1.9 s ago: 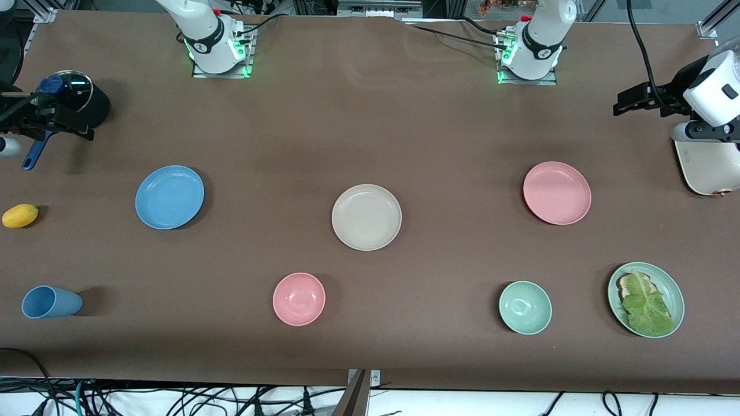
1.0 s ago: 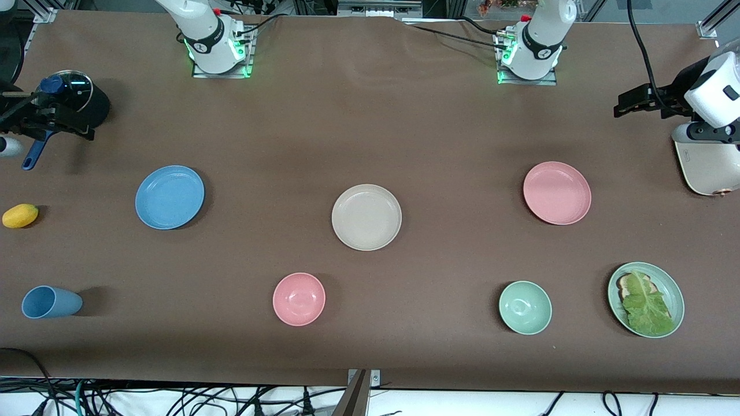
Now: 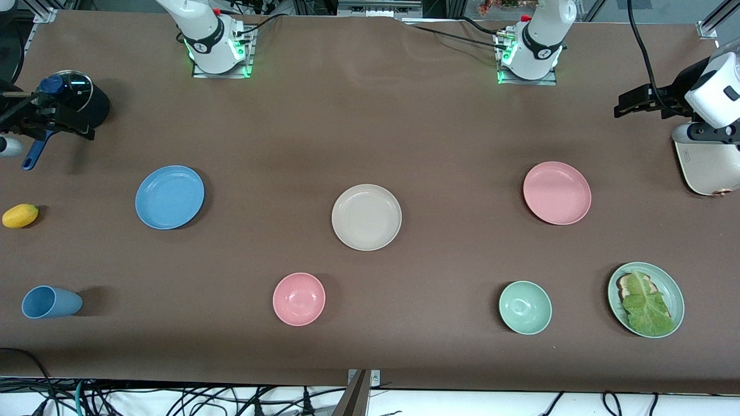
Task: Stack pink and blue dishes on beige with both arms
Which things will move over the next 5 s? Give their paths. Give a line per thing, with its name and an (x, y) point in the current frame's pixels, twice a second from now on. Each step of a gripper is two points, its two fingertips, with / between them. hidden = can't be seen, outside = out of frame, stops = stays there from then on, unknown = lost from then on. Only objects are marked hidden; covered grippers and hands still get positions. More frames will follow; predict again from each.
robot's left gripper: (616, 112)/(660, 114) (617, 112)/(660, 114) (620, 114)/(664, 115) (620, 115)/(664, 116) (604, 152)/(644, 153) (561, 195)/(596, 198) (580, 217)/(610, 221) (595, 211)/(619, 218) (588, 203)/(610, 211) (581, 199)/(602, 207) (577, 199)/(595, 205)

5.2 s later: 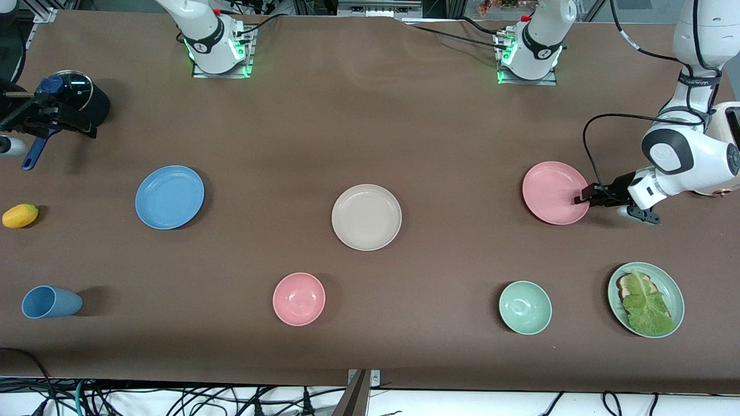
pink plate: (556, 193) (551, 196) (555, 193) (555, 187) (496, 193) (428, 203) (389, 208) (371, 206) (369, 210) (368, 214) (367, 216)
robot's left gripper: (576, 201)/(586, 205) (579, 203)/(580, 203) (583, 202)/(584, 202) (591, 196)/(593, 197) (532, 191)/(533, 192) (464, 201)/(465, 201) (423, 203)/(425, 203) (403, 198)/(405, 198) (397, 199)/(398, 198) (398, 203)/(403, 202) (397, 210)/(418, 206)

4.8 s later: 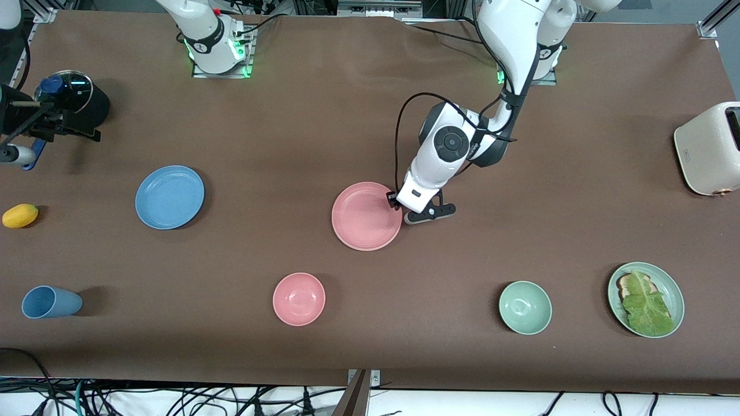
blue plate: (170, 198) (170, 198) (170, 198) (170, 198) (170, 198) (170, 199) (169, 202) (203, 207) (281, 211) (346, 214) (362, 213)
robot's left gripper: (395, 206)/(409, 204) (410, 205)/(437, 199) (450, 208)/(482, 205) (506, 219)/(544, 222) (575, 220)/(613, 221) (613, 212)/(650, 212) (616, 181)/(656, 181) (625, 141)/(669, 144) (622, 119)/(664, 121) (620, 109)/(661, 109) (620, 104)/(663, 105)
robot's right gripper: (54, 138)/(97, 138) (55, 157)/(92, 161) (95, 180)/(126, 181) (117, 192)/(140, 193) (133, 196)/(150, 197) (142, 198)/(145, 198) (141, 199)/(143, 199) (154, 202)/(155, 202) (247, 202)/(249, 203) (318, 201)/(320, 201) (327, 204)/(328, 205)

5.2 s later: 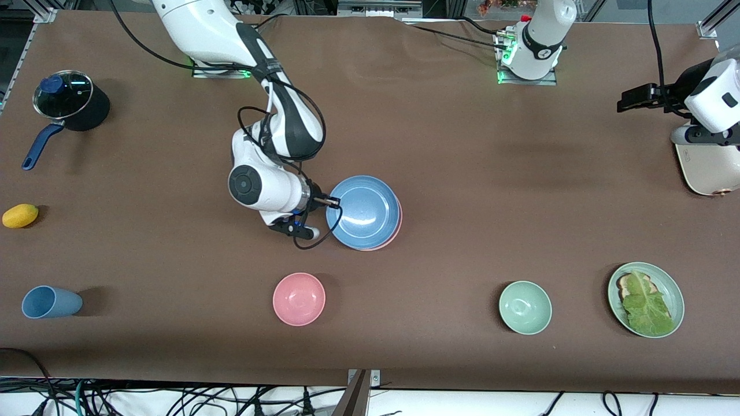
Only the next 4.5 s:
robot's right gripper: (331, 201)/(332, 202) (335, 198)/(337, 198) (318, 204)/(335, 208) (248, 208)/(283, 214) (144, 173)/(186, 177) (78, 147)/(125, 152) (74, 132)/(115, 137) (67, 138)/(109, 144) stops

